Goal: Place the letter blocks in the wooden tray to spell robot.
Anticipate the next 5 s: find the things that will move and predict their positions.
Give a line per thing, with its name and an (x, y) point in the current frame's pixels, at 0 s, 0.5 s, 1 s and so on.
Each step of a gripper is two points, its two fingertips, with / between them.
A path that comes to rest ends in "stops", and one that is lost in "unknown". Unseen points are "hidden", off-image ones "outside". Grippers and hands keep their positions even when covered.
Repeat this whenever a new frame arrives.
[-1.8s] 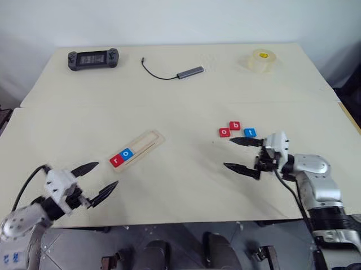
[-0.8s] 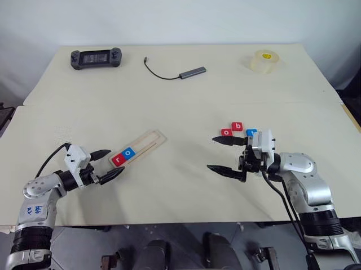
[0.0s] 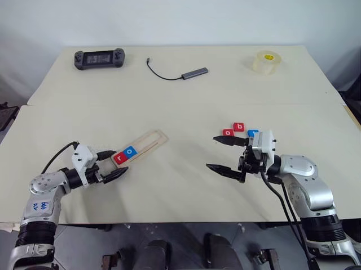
wooden tray: (140, 150) (162, 157) (203, 171) (202, 171) stops
red r block: (121, 159) (141, 162) (179, 169) stops
blue o block: (130, 152) (151, 157) (191, 169) stops
red b block: (239, 127) (242, 128) (241, 128) (240, 127) (240, 127) (240, 127) (240, 123) (239, 119) (241, 128) (245, 157) (245, 162)
left gripper: (117, 151)/(129, 167) (138, 155)/(147, 173) (177, 159)/(179, 182) (159, 158)/(162, 183) (147, 158)/(155, 182) (135, 159)/(148, 183) (138, 158)/(151, 182) (140, 156)/(153, 180) (146, 157)/(157, 182) (157, 160)/(164, 189) (161, 162)/(166, 192)
right gripper: (213, 138)/(206, 164) (229, 145)/(221, 170) (266, 160)/(253, 183) (293, 169)/(273, 187) (274, 141)/(254, 155) (256, 119)/(236, 130) (251, 117)/(235, 125) (246, 115)/(235, 120) (246, 125)/(234, 130) (251, 154)/(234, 159) (255, 156)/(243, 175)

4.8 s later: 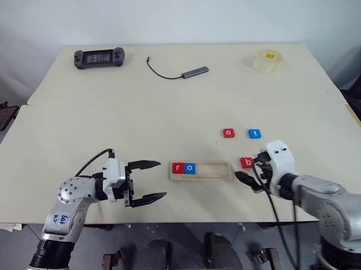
red b block: (246, 163) (244, 162) (244, 162) (236, 161) (210, 165) (201, 168) stops
red o block: (228, 133) (225, 133) (227, 133) (228, 133) (228, 133) (228, 133) (228, 133) (230, 134) (227, 133) (228, 133) (238, 141)
left gripper: (161, 163)/(167, 193) (160, 161)/(165, 191) (156, 162)/(162, 192) (156, 161)/(162, 191) (162, 162)/(169, 191) (161, 165)/(168, 193) (160, 161)/(168, 190) (152, 156)/(161, 182) (155, 152)/(164, 177) (156, 154)/(166, 180) (159, 153)/(169, 179)
right gripper: (254, 159)/(235, 173) (254, 152)/(249, 177) (241, 151)/(241, 171) (234, 155)/(235, 167) (208, 158)/(208, 170) (201, 154)/(201, 178) (223, 153)/(223, 159) (294, 156)/(272, 173) (275, 136)/(254, 148) (262, 127)/(242, 138) (260, 136)/(244, 145)

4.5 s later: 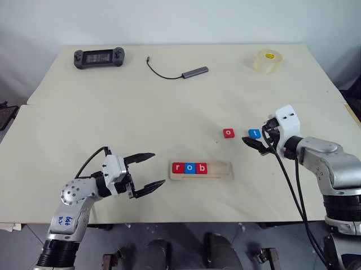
red o block: (228, 133) (238, 141) (248, 149) (253, 164) (250, 167) (252, 170) (244, 163) (213, 167) (215, 168) (217, 170) (213, 169)
left gripper: (156, 154)/(166, 180) (159, 153)/(169, 179) (163, 152)/(172, 179) (167, 153)/(174, 181) (166, 157)/(172, 185) (168, 160)/(173, 190) (165, 158)/(171, 187) (163, 159)/(170, 187) (160, 157)/(169, 185) (158, 156)/(167, 183) (157, 152)/(165, 179)
right gripper: (262, 127)/(242, 138) (260, 136)/(244, 145) (259, 146)/(246, 151) (259, 160)/(249, 166) (261, 157)/(254, 173) (253, 158)/(253, 179) (241, 157)/(241, 169) (210, 160)/(212, 172) (239, 154)/(231, 169) (267, 149)/(251, 166) (292, 145)/(267, 158)

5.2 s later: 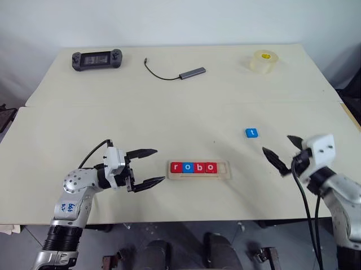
blue t block: (252, 133) (253, 136) (254, 139) (256, 170) (257, 173) (258, 172) (239, 164) (229, 168) (225, 169) (221, 169) (219, 169)
left gripper: (158, 151)/(166, 177) (159, 153)/(167, 179) (160, 155)/(168, 182) (167, 154)/(173, 182) (166, 153)/(171, 181) (162, 155)/(169, 183) (161, 152)/(169, 180) (162, 152)/(170, 180) (162, 152)/(171, 180) (162, 152)/(171, 180) (158, 155)/(166, 182)
right gripper: (287, 136)/(262, 147) (273, 136)/(256, 144) (259, 137)/(249, 141) (265, 165)/(253, 172) (273, 156)/(262, 177) (258, 161)/(259, 179) (240, 157)/(241, 170) (230, 161)/(231, 178) (227, 164)/(228, 177) (226, 167)/(227, 172) (234, 165)/(233, 175)

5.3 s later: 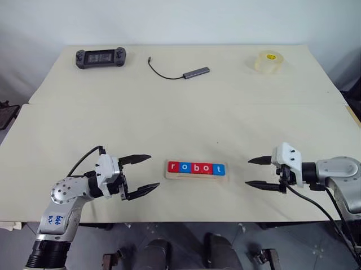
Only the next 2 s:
left gripper: (151, 156)/(160, 183) (152, 156)/(160, 183) (154, 156)/(162, 183) (148, 156)/(157, 183) (138, 155)/(147, 182)
right gripper: (248, 161)/(245, 182) (227, 172)/(227, 186) (222, 174)/(222, 178) (236, 168)/(234, 179) (263, 157)/(258, 183)

